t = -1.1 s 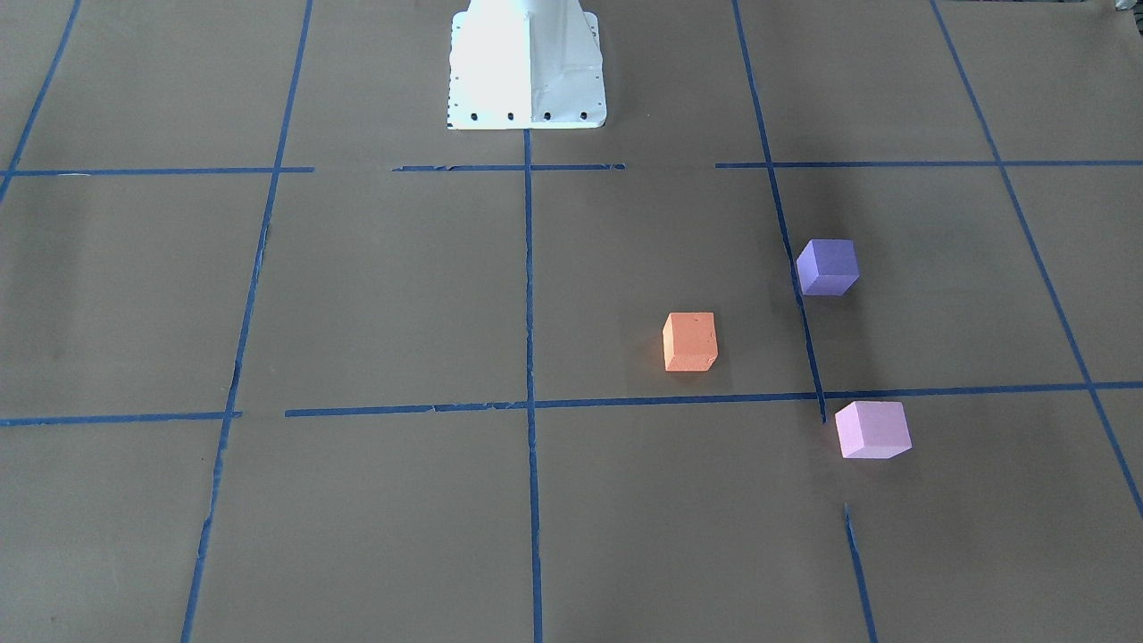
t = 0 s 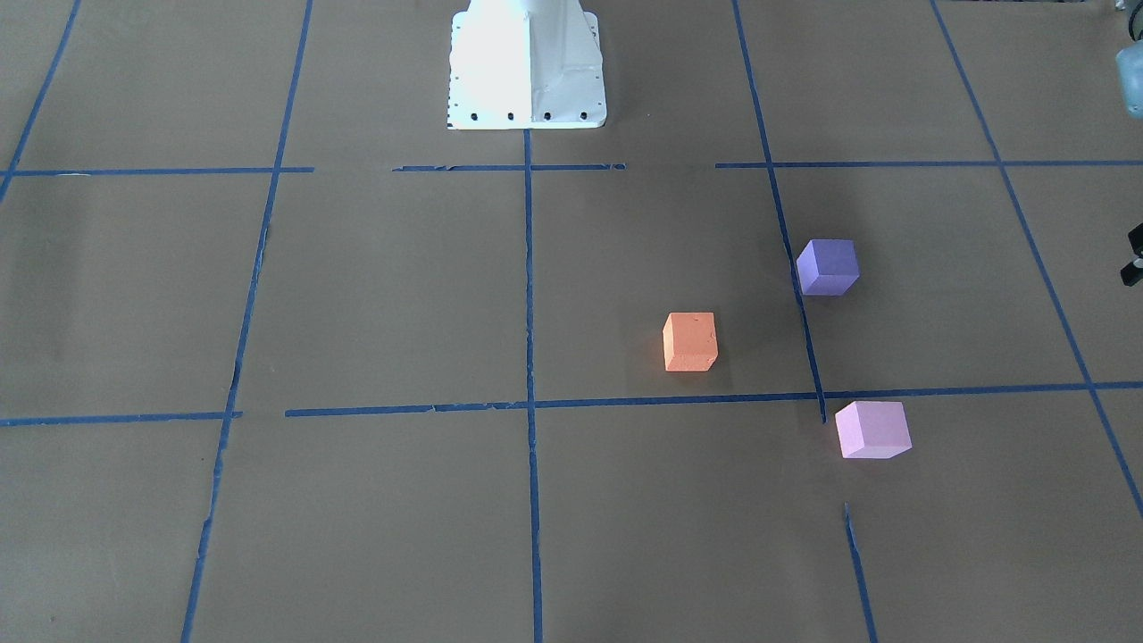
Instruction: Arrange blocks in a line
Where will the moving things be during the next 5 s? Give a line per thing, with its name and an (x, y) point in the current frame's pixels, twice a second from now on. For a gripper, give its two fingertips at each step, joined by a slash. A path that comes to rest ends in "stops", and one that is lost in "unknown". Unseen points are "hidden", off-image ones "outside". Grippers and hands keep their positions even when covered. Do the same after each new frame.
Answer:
orange block: (689, 341) (689, 341) (689, 341) (689, 341) (690, 342) (714, 341) (768, 338) (822, 334) (843, 333) stops
robot's left gripper: outside/(1126, 283) (987, 330)/(918, 319) (786, 341)/(721, 334) (733, 350)/(670, 348) (718, 347)/(658, 347) (713, 350)/(676, 350) (816, 338)/(780, 337) (855, 336)/(821, 337) (870, 337)/(819, 339) (952, 347)/(886, 348) outside/(1072, 322)

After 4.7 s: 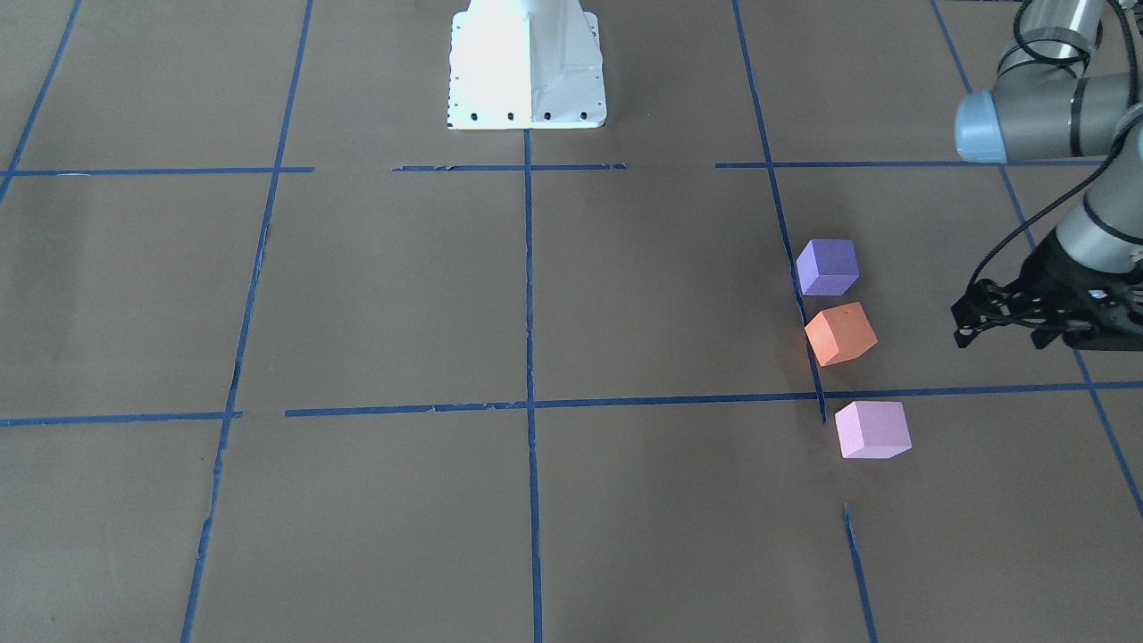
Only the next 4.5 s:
robot's left gripper: (1029, 346)/(957, 344) outside/(1136, 293) outside stops

